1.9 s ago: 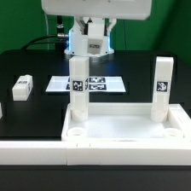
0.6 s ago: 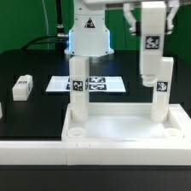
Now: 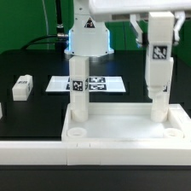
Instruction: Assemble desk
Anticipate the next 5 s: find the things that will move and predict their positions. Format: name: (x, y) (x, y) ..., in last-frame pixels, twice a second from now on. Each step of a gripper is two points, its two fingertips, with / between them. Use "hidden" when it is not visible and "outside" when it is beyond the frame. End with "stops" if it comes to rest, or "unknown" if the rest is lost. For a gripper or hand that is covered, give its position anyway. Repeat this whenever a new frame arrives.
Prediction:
white desk leg: (159, 54) (164, 65) (183, 80) (181, 89) (180, 93) (180, 96) (179, 99) (178, 102) stops
gripper: (147, 43)/(166, 42) (154, 55)/(173, 55) (174, 69)/outside (173, 79)/outside (173, 82)/outside (172, 86)/(189, 86) (175, 89)/outside (173, 88)/outside (164, 88)/outside (163, 88)/outside (160, 76)/outside

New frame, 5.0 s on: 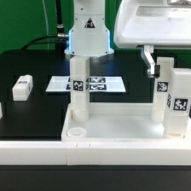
white desk leg: (178, 103) (178, 103) (178, 103) (179, 103) (178, 103) (177, 103) (178, 104) (178, 104) (178, 104) (176, 104) (174, 104)
gripper: (160, 76)/outside (153, 76)/outside (164, 87)/outside (172, 87)/outside (169, 87)/(188, 90) (163, 86)/(174, 90) (157, 84)/(181, 90) (164, 84)/outside (158, 85)/outside (163, 85)/outside (167, 88)/(188, 90)

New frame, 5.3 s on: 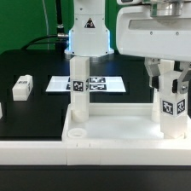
white desk leg: (174, 104) (175, 104) (174, 104) (178, 105) (178, 105) stops
gripper: (161, 88)/(177, 91) (163, 87)/(175, 92) (159, 86)/(180, 94) (155, 86)/(185, 97) (159, 87)/outside (168, 88)/outside (167, 83)/outside (158, 79)/outside (164, 79)/outside (170, 78)/(189, 80) (183, 80)/outside

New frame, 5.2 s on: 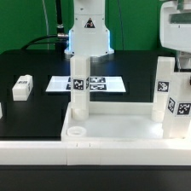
gripper: (186, 80)/outside (189, 81)/outside (184, 82)/outside (175, 86)/outside (157, 88)/outside (160, 88)/outside (167, 88)/(186, 90) (172, 87)/(179, 92) (173, 86)/(175, 92) (169, 82)/outside (167, 79)/outside

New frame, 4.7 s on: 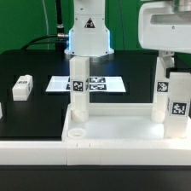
white desk leg: (178, 105) (178, 105) (178, 105) (170, 105) (165, 105) (167, 103) stops
white desk top: (124, 125) (124, 125) (124, 125) (120, 122) (117, 120) stops
gripper: (174, 79)/outside (159, 82)/outside (160, 84)/outside (163, 84)/(184, 86) (158, 83)/(178, 86) (152, 54)/(187, 56) (137, 25)/(183, 23) (136, 25)/(183, 22) (105, 1)/outside (92, 7)/(136, 3) (43, 23)/(79, 18)

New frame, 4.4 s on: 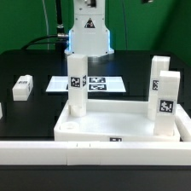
white desk leg: (23, 88) (23, 88) (23, 88) (23, 88) (23, 88) (23, 88) (23, 88) (23, 88) (23, 88) (23, 88) (24, 58)
gripper: (100, 5)/(145, 2) (45, 24)/(81, 20) (45, 26)/(80, 21) (7, 48)/(38, 44) (0, 65)/(29, 63) (0, 70)/(28, 69) (5, 82)/(31, 83) (7, 87)/(34, 89) (14, 88)/(26, 88) (14, 88)/(26, 88) (15, 60)/(27, 60)

